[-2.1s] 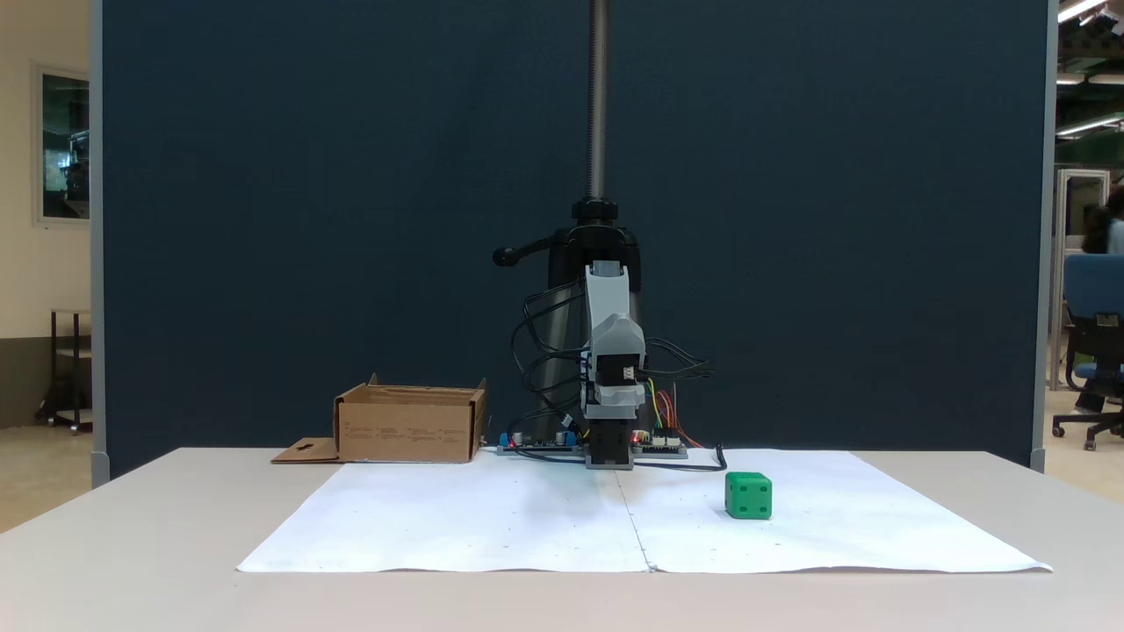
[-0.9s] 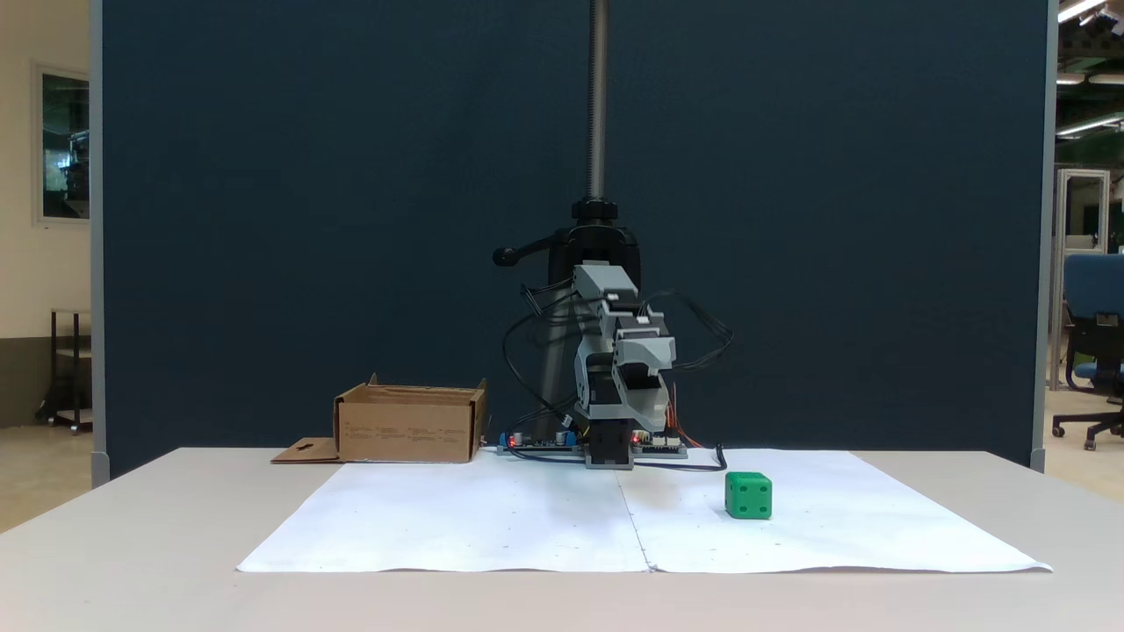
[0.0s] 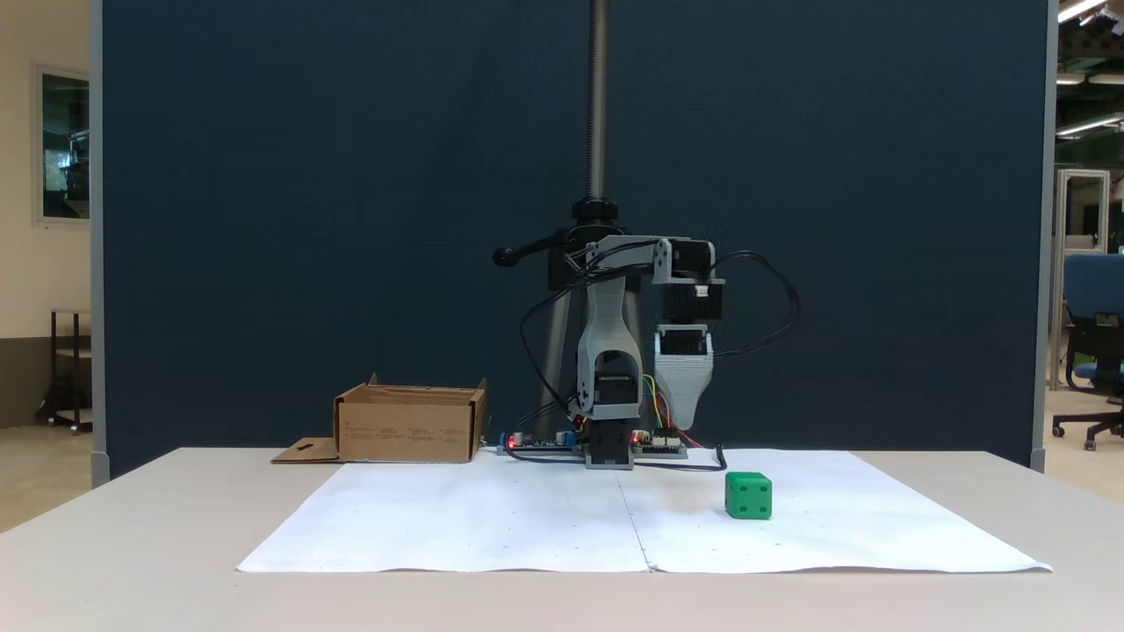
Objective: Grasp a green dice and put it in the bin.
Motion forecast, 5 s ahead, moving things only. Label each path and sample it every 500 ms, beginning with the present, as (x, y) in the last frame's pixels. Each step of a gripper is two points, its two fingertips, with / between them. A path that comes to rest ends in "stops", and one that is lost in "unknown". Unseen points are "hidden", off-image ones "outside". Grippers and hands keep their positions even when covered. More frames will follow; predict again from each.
green dice: (748, 495) (748, 495) (748, 495) (748, 495) (748, 495) (748, 495) (748, 495) (747, 495) (746, 495) (745, 492) (649, 443)
gripper: (689, 442)/(689, 433) (716, 445)/(714, 435) (745, 453)/(740, 442) (757, 470)/(749, 456) (757, 485)/(750, 468) (753, 504)/(746, 482) (752, 521)/(746, 497) (751, 524)/(745, 501) (749, 525)/(744, 506) (745, 520)/(744, 507) (724, 494)/(728, 485)

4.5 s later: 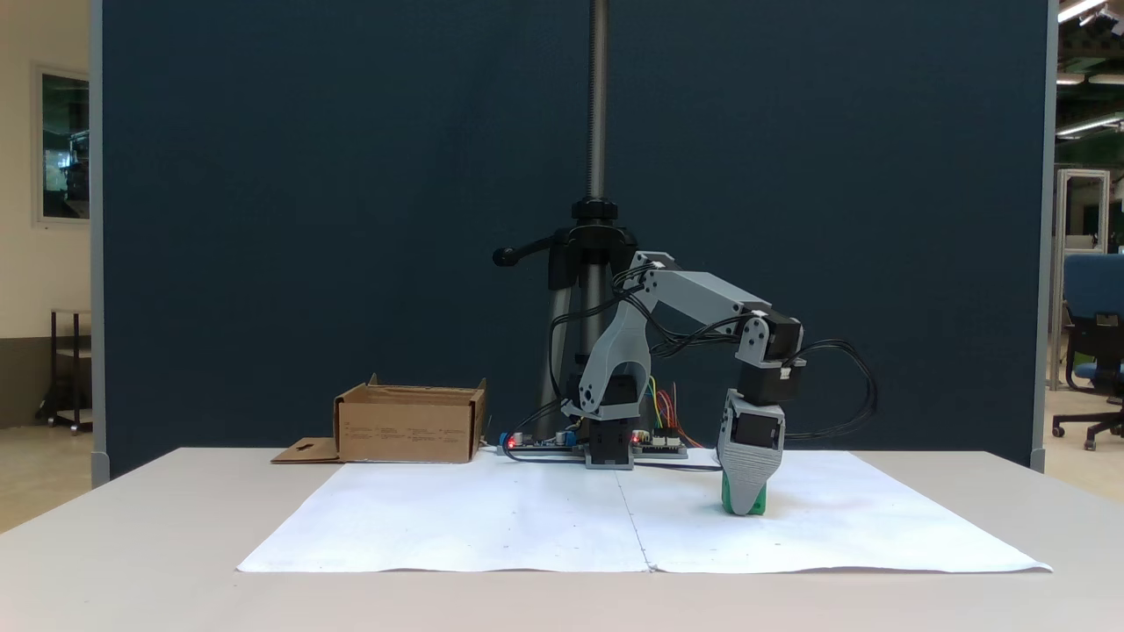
green dice: (745, 492) (649, 443) (553, 394) (442, 358) (411, 352) hidden hidden hidden hidden hidden hidden
gripper: (745, 520)/(744, 507) (724, 494)/(728, 485) (547, 419)/(572, 423) (393, 364)/(420, 374) (382, 349)/(405, 357) (400, 382)/(424, 384) (379, 379)/(425, 383) (366, 272)/(410, 305) (583, 263)/(602, 304) (619, 368)/(630, 397) (624, 405)/(627, 442)

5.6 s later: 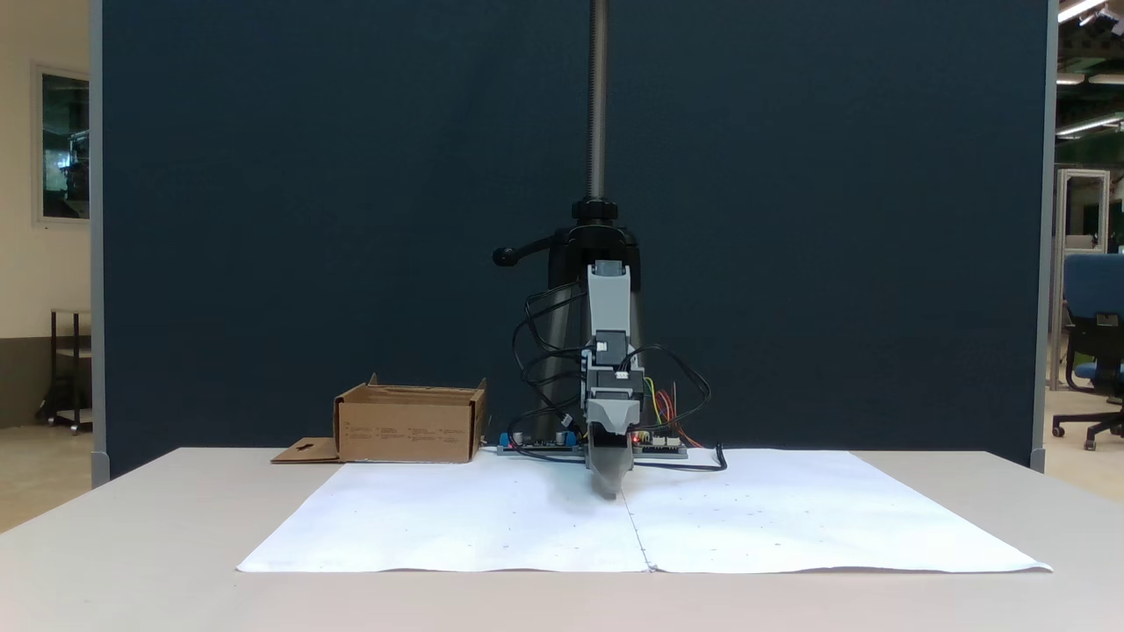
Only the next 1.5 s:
gripper: (619, 442)/(619, 481) (620, 380)/(621, 436) (620, 340)/(622, 400) (620, 341)/(622, 400)

